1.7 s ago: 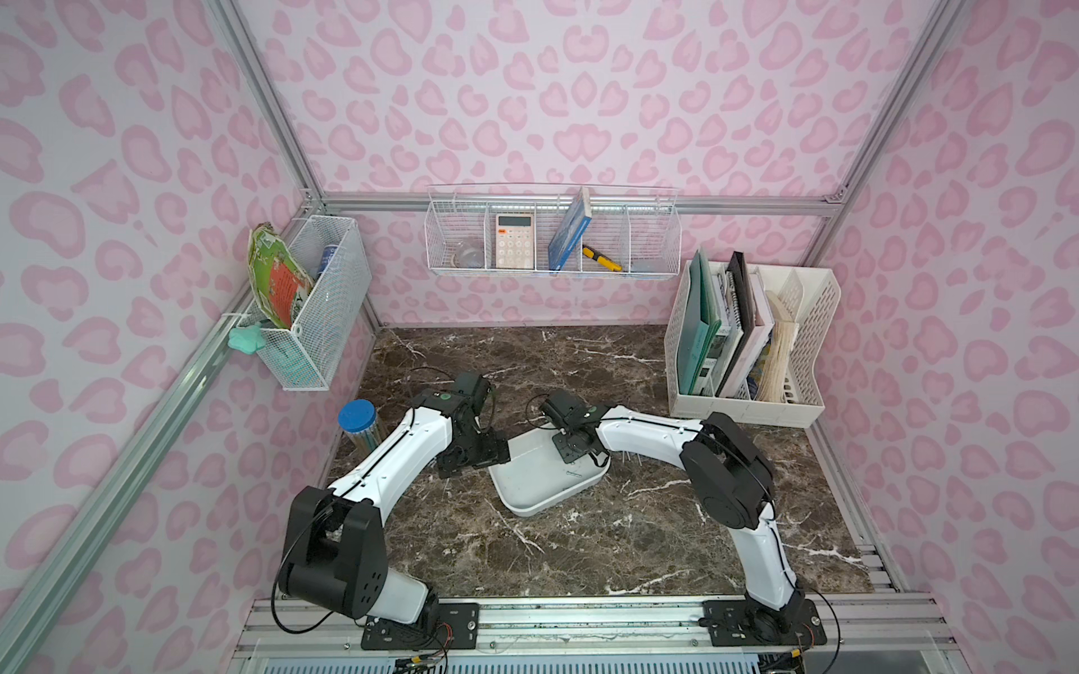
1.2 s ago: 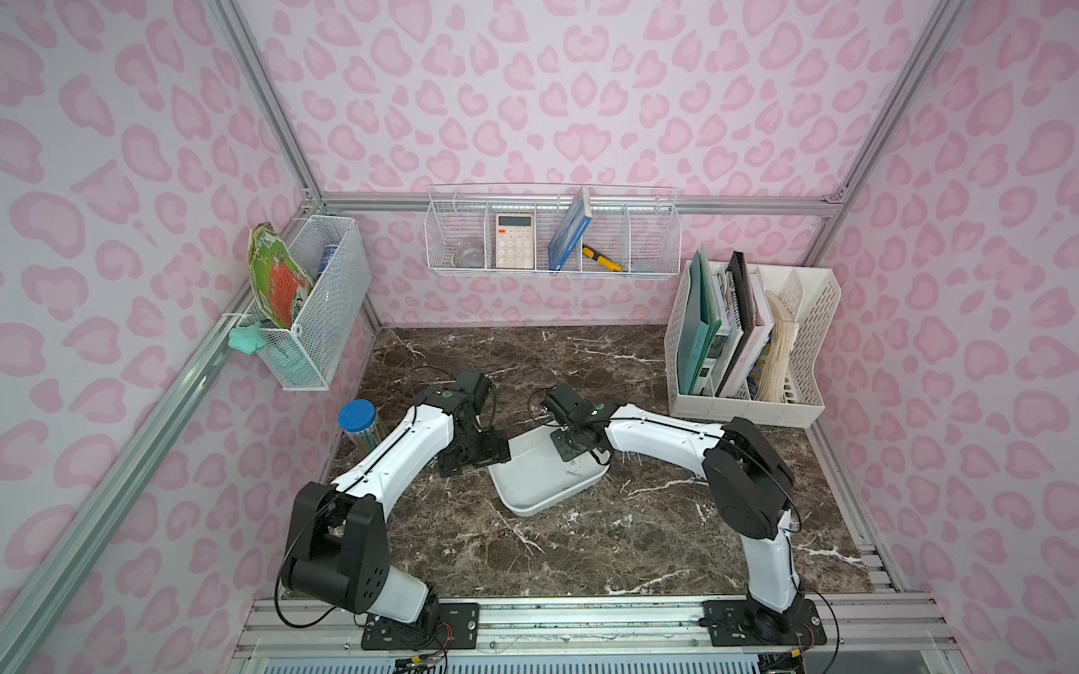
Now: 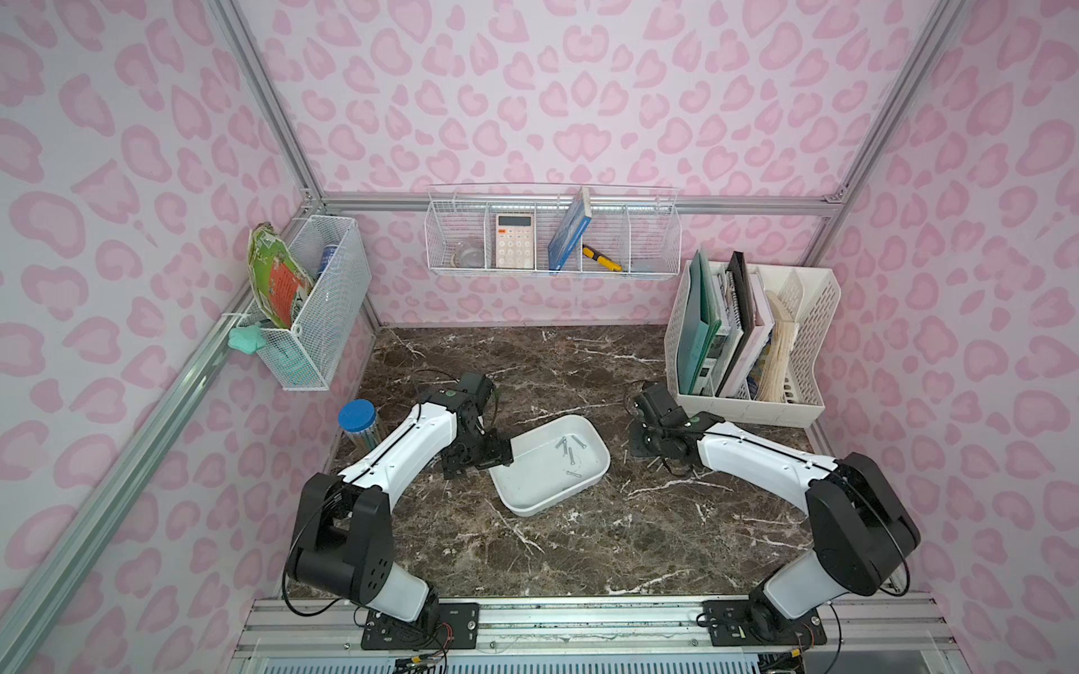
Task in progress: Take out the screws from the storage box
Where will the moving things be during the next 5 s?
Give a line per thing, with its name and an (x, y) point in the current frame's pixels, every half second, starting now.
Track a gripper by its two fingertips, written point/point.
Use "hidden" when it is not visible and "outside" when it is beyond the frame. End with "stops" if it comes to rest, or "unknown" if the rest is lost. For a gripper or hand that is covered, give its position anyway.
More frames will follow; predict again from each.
small silver screw: (578, 441) hidden hidden hidden hidden hidden hidden hidden hidden hidden (639, 463)
robot's right gripper: (637, 438)/(644, 438) (584, 422)/(596, 417) (572, 436)/(582, 431) (575, 441)/(584, 436) (576, 444)/(583, 440) (573, 441)/(575, 440) (568, 433)/(570, 432) (598, 413)/(599, 413) (640, 446)/(642, 446) (635, 453)/(643, 452) (577, 424)/(589, 421)

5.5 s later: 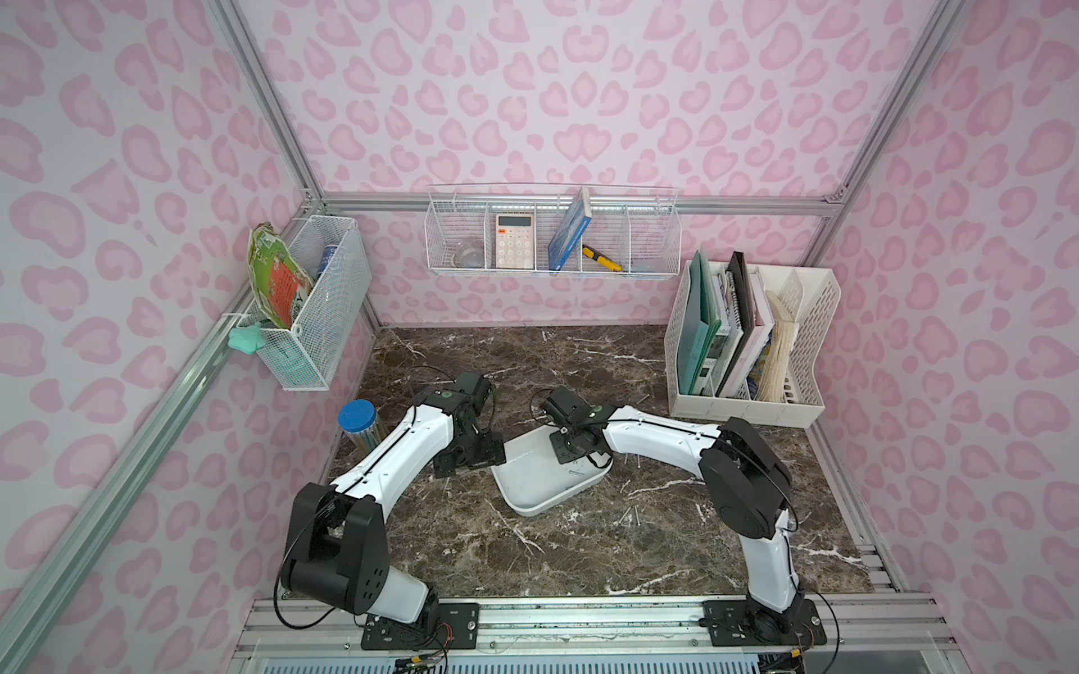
small silver screw: (575, 470) (575, 470) (575, 470) (575, 470) (575, 470) (575, 470) (568, 473) (562, 472) (564, 463) (568, 453) (578, 445)
robot's left gripper: (457, 472)/(498, 463) (458, 474)/(499, 464) (454, 473)/(495, 464) (470, 494)/(505, 476) (491, 496)/(516, 481) (496, 499)/(509, 491) (499, 489)/(502, 488) (487, 489)/(490, 488) (486, 498)/(490, 497) (483, 495)/(486, 494) (496, 494)/(498, 493)
robot's right gripper: (564, 448)/(573, 444) (571, 454)/(578, 451) (569, 446)/(569, 446) (573, 425)/(573, 425) (623, 420)/(624, 420) (650, 452)/(650, 452) (651, 457)/(653, 457) (646, 455)/(653, 455) (641, 444)/(652, 445) (640, 441)/(651, 441) (613, 436)/(624, 434)

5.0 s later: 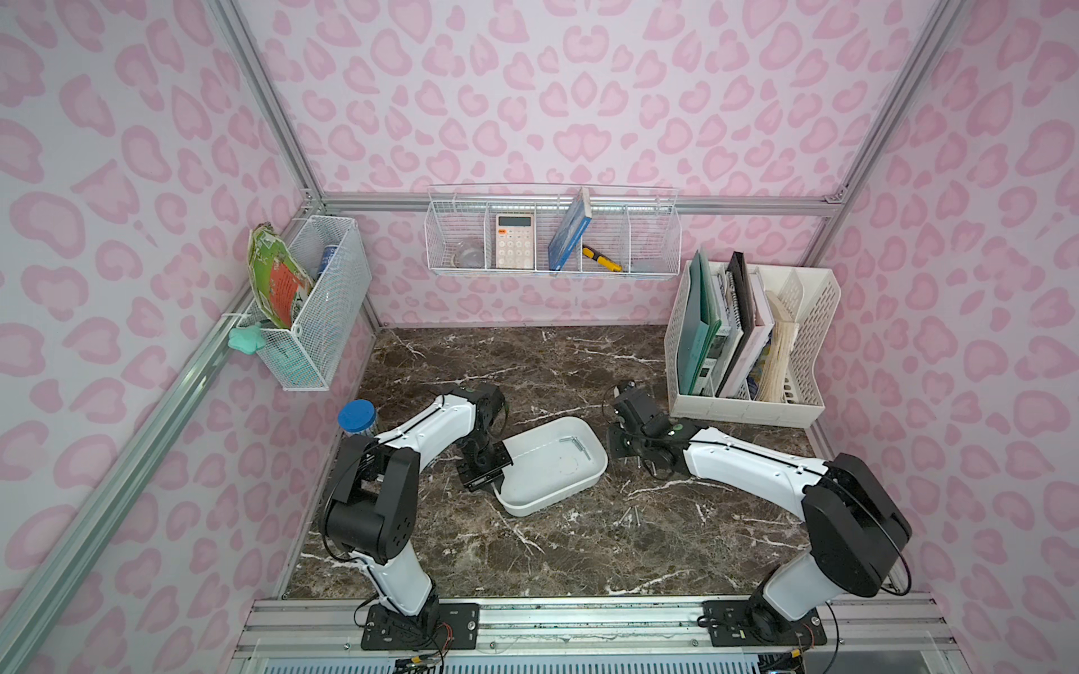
robot's left gripper: (496, 494)/(499, 493) (490, 477)/(511, 468) (477, 459)/(503, 453) stops
robot's right gripper: (610, 435)/(621, 434) (578, 429)/(588, 425) (571, 435)/(580, 432) (575, 446)/(582, 443) (572, 442)/(574, 441) (577, 446)/(581, 445) (579, 445)/(580, 444) (603, 428)/(603, 428) (639, 456)/(640, 456) (637, 454)/(645, 454) (596, 428)/(606, 427)

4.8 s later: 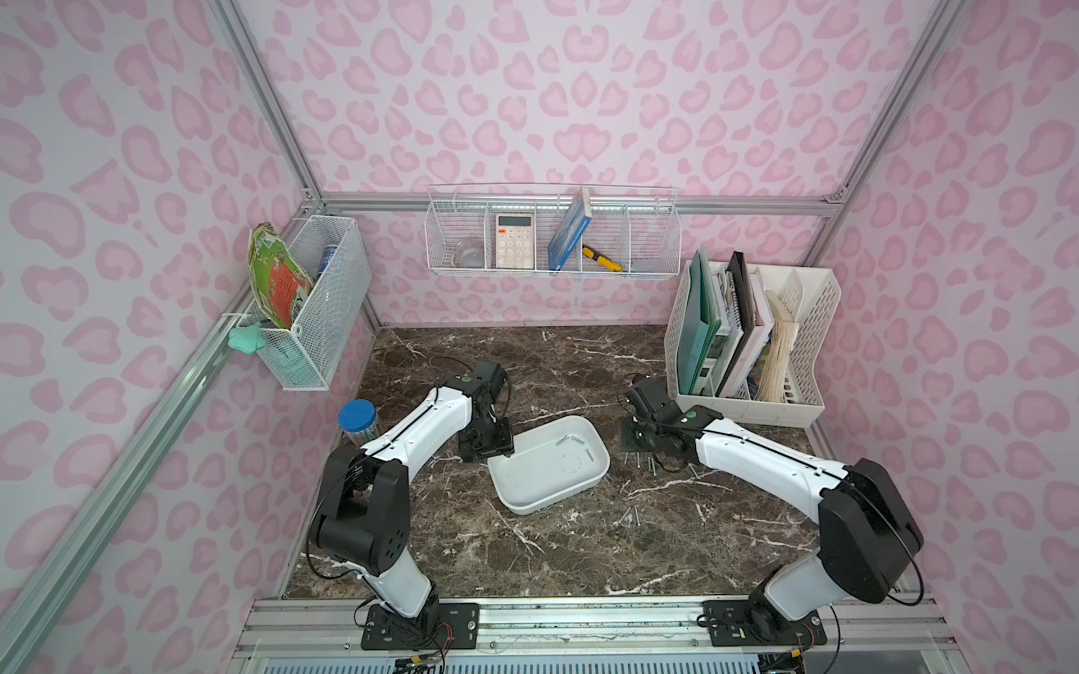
robot's right gripper: (623, 434)/(632, 434) (583, 435)/(592, 433) (570, 430)/(579, 426) (572, 440)/(580, 435) (569, 440)/(572, 438) (571, 439)/(573, 438) (577, 428)/(579, 428) (574, 437)/(584, 434) (574, 443)/(584, 439) (574, 442)/(579, 440) (573, 441)/(575, 440)

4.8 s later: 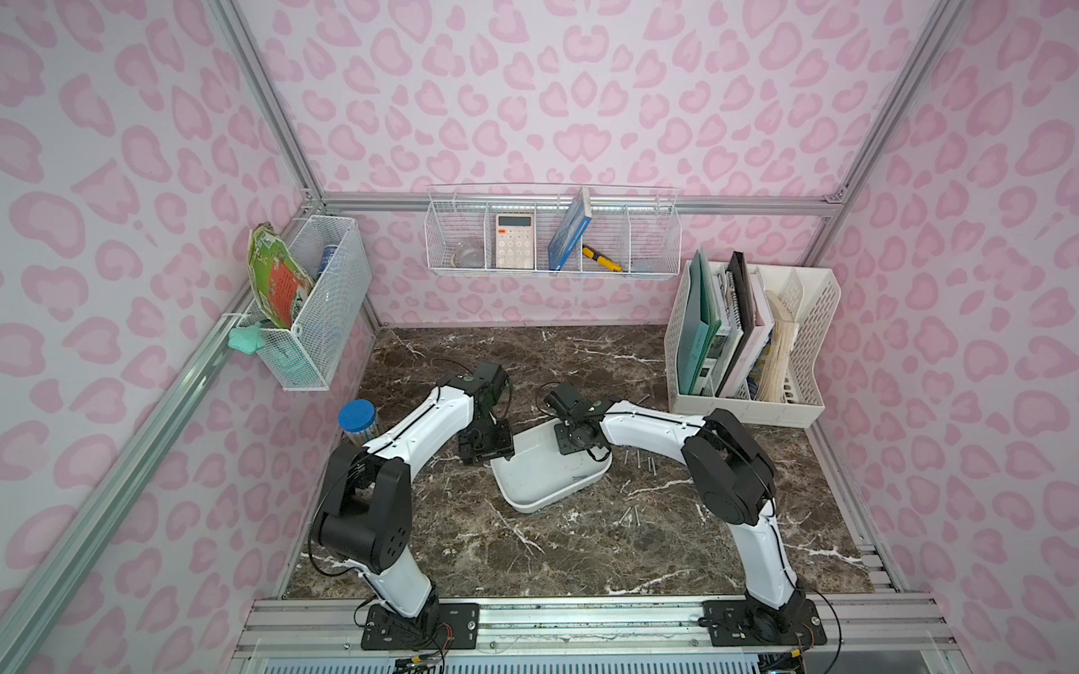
robot's left gripper: (484, 464)/(510, 458) (483, 463)/(509, 458) (481, 463)/(507, 458) (478, 462)/(504, 456) (475, 460)/(501, 454) (466, 456)/(494, 450) (456, 453)/(484, 445) (454, 452)/(482, 443) (454, 452)/(482, 443) (458, 454)/(485, 445) (466, 458)/(493, 449)
robot's right gripper: (573, 441)/(575, 441) (580, 426)/(582, 426) (631, 443)/(633, 443) (629, 452)/(633, 453) (593, 424)/(608, 425) (558, 436)/(574, 436) (562, 438)/(576, 439) (557, 440)/(567, 441) (560, 441)/(562, 441) (567, 430)/(568, 430) (611, 423)/(612, 424)

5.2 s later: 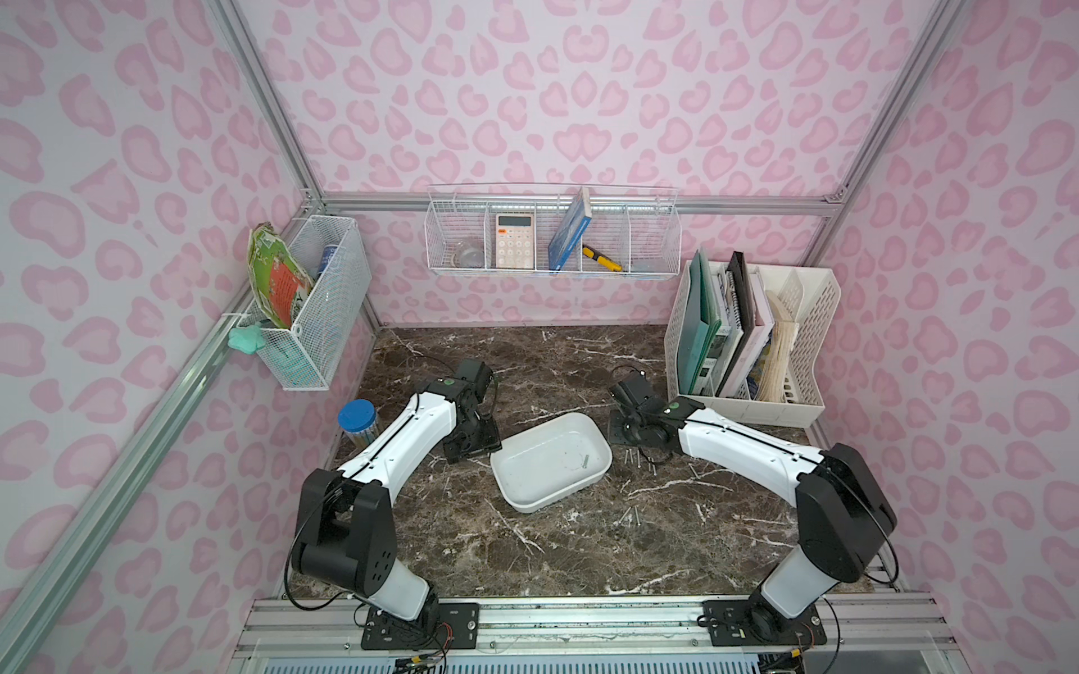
robot's left gripper: (467, 458)/(494, 450) (466, 462)/(493, 454) (472, 482)/(500, 472) (482, 488)/(508, 475) (483, 489)/(509, 477) (484, 490)/(509, 478) (484, 489)/(509, 477) (498, 497)/(515, 489) (505, 485)/(508, 484) (493, 492)/(497, 490) (486, 494)/(490, 492)
robot's right gripper: (619, 429)/(622, 430) (584, 424)/(598, 426) (560, 436)/(574, 432) (562, 457)/(575, 448) (566, 464)/(575, 457) (566, 446)/(567, 445) (569, 440)/(569, 440) (576, 438)/(579, 437) (576, 417)/(587, 414) (574, 425)/(585, 427) (565, 430)/(576, 429)

